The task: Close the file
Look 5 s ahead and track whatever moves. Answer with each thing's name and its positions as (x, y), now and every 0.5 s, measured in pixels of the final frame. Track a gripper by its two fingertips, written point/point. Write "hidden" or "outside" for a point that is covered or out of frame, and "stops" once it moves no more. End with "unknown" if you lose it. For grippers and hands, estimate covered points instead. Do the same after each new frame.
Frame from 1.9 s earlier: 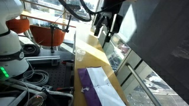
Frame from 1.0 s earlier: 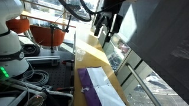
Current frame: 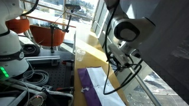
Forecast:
purple file folder with white pages: (98, 87) (98, 87) (98, 87) (98, 87) (98, 86) (97, 86) (97, 85) (98, 83) (99, 81) (100, 82) (102, 86)
gripper: (115, 72)/(107, 62) (122, 91)/(115, 79) outside/(116, 93) outside/(117, 99) outside/(116, 100) outside/(116, 100) outside/(117, 103) (118, 101)/(118, 100) (122, 86)/(122, 86) (127, 70)/(127, 70) (128, 72)/(128, 72)

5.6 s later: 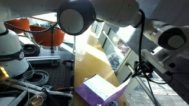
purple file folder with white pages: (103, 91) (104, 92) (105, 90) (105, 87) (105, 83) (104, 80) (103, 82) (100, 84) (99, 84) stops
gripper: (133, 77)/(133, 77) (134, 75)/(134, 75) (129, 73)/(128, 73) (124, 68)/(124, 68) (118, 62)/(118, 62) (114, 66)/(114, 66) (111, 69)/(111, 69) (110, 70)/(106, 67) (113, 68)/(105, 61) (109, 68)/(104, 60) (101, 65)/(97, 56)

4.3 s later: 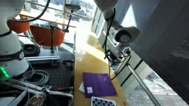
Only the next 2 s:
gripper: (111, 67)/(105, 60) (105, 68)/(101, 59) (94, 60)/(90, 52) (97, 56)/(91, 48) (103, 54)/(95, 46)

